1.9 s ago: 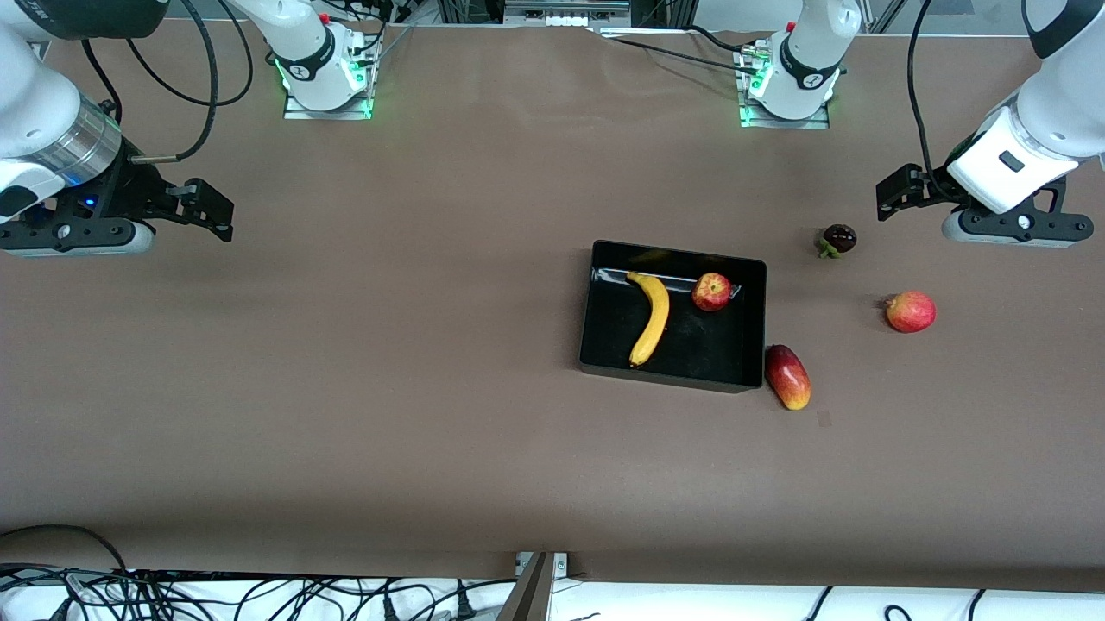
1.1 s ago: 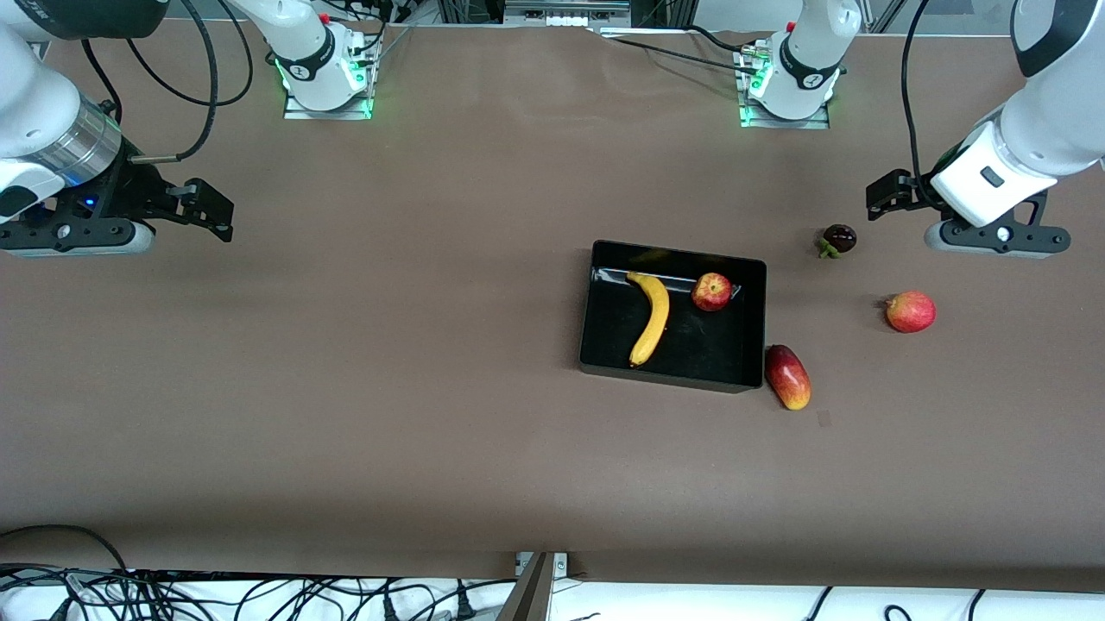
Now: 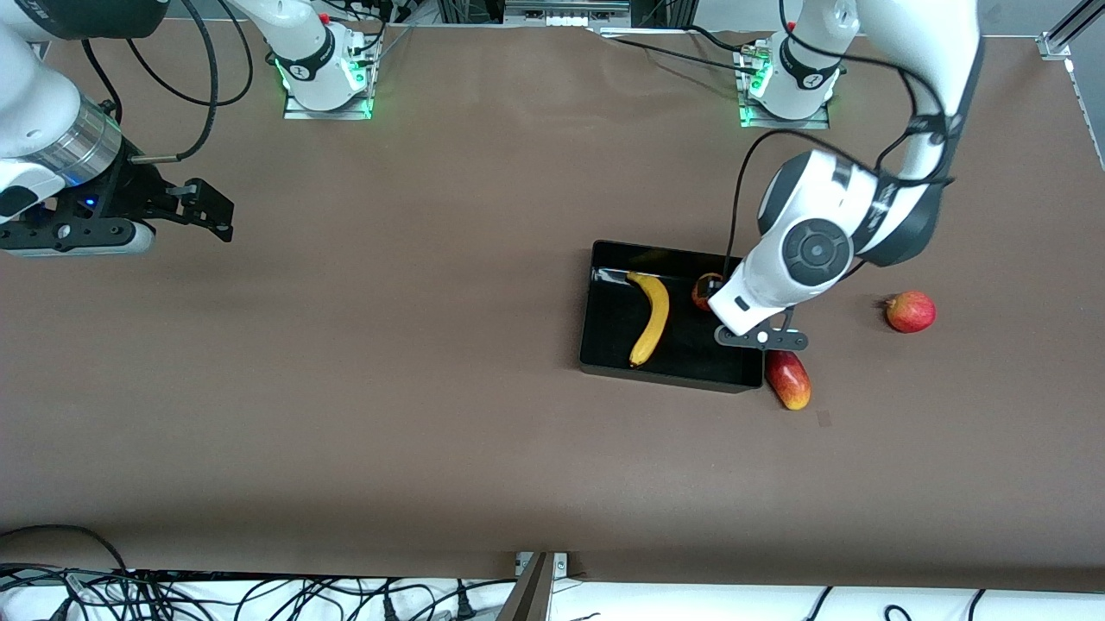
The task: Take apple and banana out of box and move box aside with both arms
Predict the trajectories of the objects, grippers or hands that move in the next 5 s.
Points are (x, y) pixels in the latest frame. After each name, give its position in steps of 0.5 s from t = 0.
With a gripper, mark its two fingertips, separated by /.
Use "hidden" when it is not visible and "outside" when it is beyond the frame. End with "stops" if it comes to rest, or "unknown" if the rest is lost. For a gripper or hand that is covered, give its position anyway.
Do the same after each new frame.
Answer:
red-yellow apple: (711, 291) hidden hidden hidden hidden hidden (805, 286) stops
robot's left gripper: (711, 295)/(762, 299) (686, 291)/(732, 295) (689, 290)/(719, 294) (725, 274)/(760, 278) (821, 277)/(853, 288) (788, 280)/(818, 293) (790, 281)/(836, 302) (681, 279)/(729, 292) (628, 295)/(672, 304) (629, 297)/(661, 303) (638, 300)/(656, 303)

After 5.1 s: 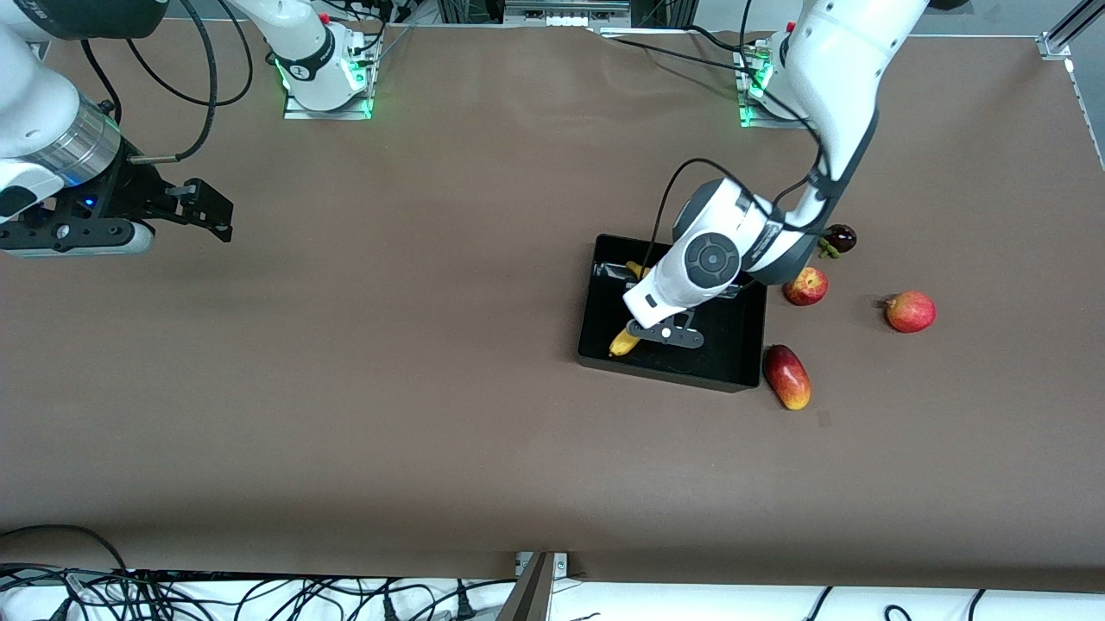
yellow banana: (639, 310) (733, 330) (827, 350) (861, 361) stops
black plastic box: (673, 312) (673, 312) (673, 312) (673, 312) (673, 312) (673, 312) (670, 314) (652, 324) (634, 334) (543, 344) (406, 345)
robot's left gripper: (641, 298)/(659, 302) (709, 294)/(730, 298) (863, 336)/(884, 341) (854, 359)/(873, 363) (854, 359)/(892, 366) (886, 343)/(945, 356) (900, 282)/(971, 298) (919, 252)/(988, 257) (895, 234)/(962, 234) stops
robot's right gripper: (154, 238)/(225, 236) (155, 239)/(226, 236) (224, 260)/(285, 254) (380, 283)/(431, 272) (522, 261)/(568, 269) (555, 249)/(596, 266) (565, 259)/(595, 270) (575, 273)/(580, 273) (545, 304)/(547, 304) (438, 327)/(440, 327) (306, 336)/(308, 336)

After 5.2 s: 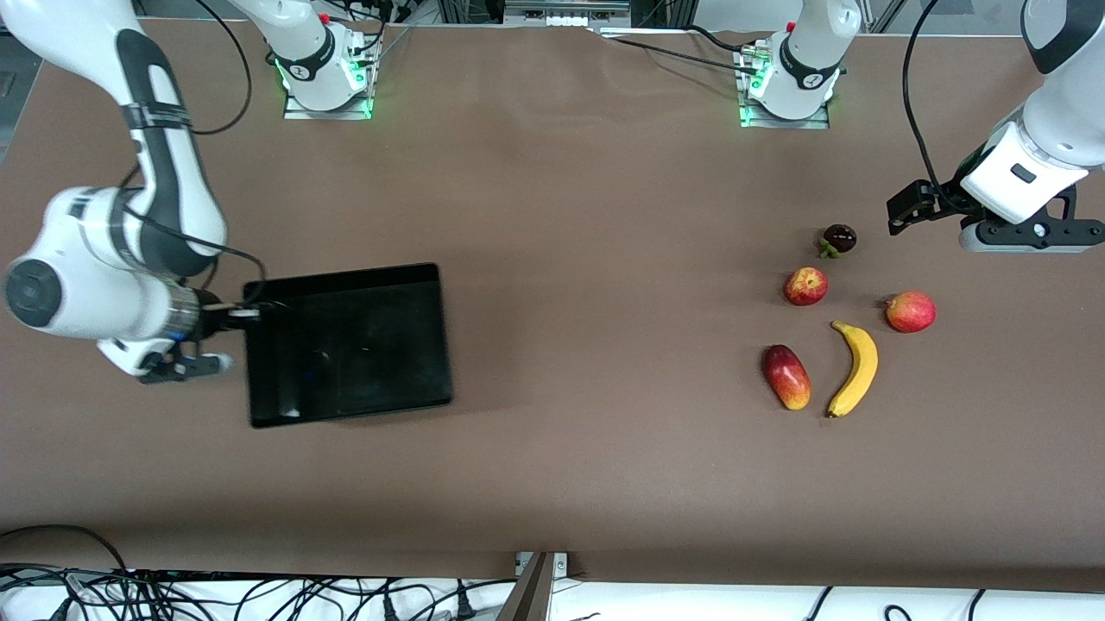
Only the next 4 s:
black plastic box: (347, 345) (322, 335) (326, 329) (326, 325) (315, 325) stops
robot's right gripper: (255, 324)/(257, 324) (236, 309)/(239, 309) (245, 310)/(247, 310) (241, 309)/(244, 309) (232, 308)/(235, 308) (228, 306)/(231, 306) (214, 312)/(232, 310) (165, 311)/(217, 302) (131, 235)/(194, 224)

